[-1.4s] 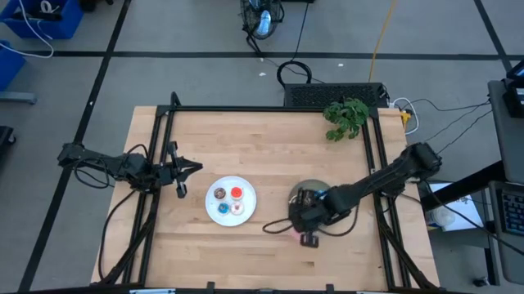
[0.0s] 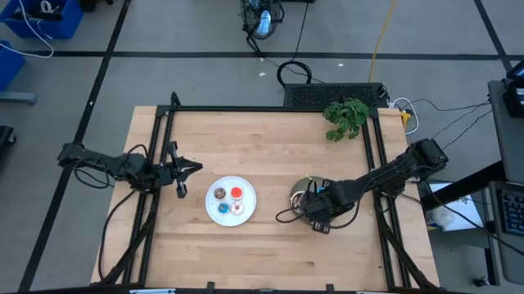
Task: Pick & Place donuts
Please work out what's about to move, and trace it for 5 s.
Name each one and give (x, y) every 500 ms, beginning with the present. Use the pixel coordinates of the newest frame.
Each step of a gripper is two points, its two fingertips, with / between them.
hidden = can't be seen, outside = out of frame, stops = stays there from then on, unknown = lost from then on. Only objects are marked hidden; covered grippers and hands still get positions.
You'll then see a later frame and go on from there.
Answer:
robot's left gripper: (204, 165)/(204, 167) (203, 163)/(204, 165) (194, 143)/(195, 145) (190, 135)/(191, 137) (188, 144)/(188, 144) (199, 152)/(199, 152) (197, 162)/(197, 162) (204, 173)/(204, 173) (204, 175)/(204, 175) (205, 169)/(205, 170) (205, 169)/(205, 169)
robot's right gripper: (317, 214)/(319, 203) (308, 196)/(311, 186) (320, 184)/(320, 183) (332, 176)/(332, 176) (343, 168)/(343, 168) (339, 166)/(339, 166) (337, 166)/(337, 166) (332, 168)/(332, 168) (331, 166)/(331, 166) stops

